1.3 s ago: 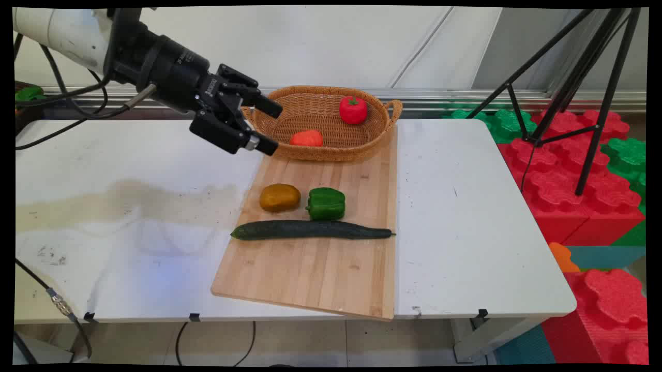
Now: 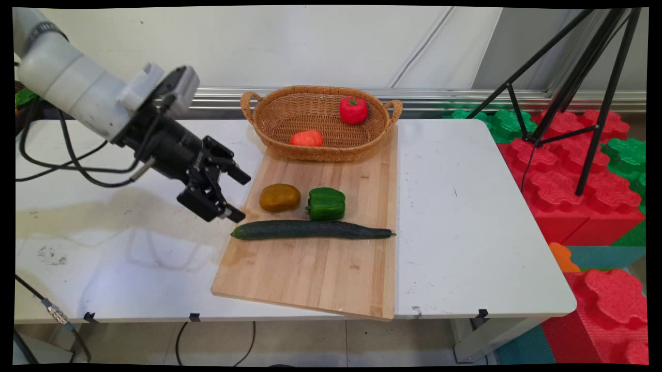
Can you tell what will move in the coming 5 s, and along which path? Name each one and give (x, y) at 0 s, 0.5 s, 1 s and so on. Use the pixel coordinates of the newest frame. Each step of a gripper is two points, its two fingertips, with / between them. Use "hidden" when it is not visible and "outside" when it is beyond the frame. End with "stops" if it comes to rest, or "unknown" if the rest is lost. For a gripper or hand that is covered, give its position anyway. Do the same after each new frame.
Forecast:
dark green cucumber: (312, 229) (312, 229) (312, 229) (312, 229) (313, 230) (313, 231) (316, 211) (319, 189) (318, 164) (312, 135) (306, 107)
black robot gripper: (242, 218)/(248, 181) (250, 237)/(254, 200) (259, 248)/(261, 212) (266, 247)/(267, 215) (273, 241)/(272, 220) (275, 240)/(273, 221) (273, 222)/(271, 203) (270, 203)/(270, 183) (268, 179)/(268, 160) (267, 152)/(266, 133) (265, 124)/(263, 107)

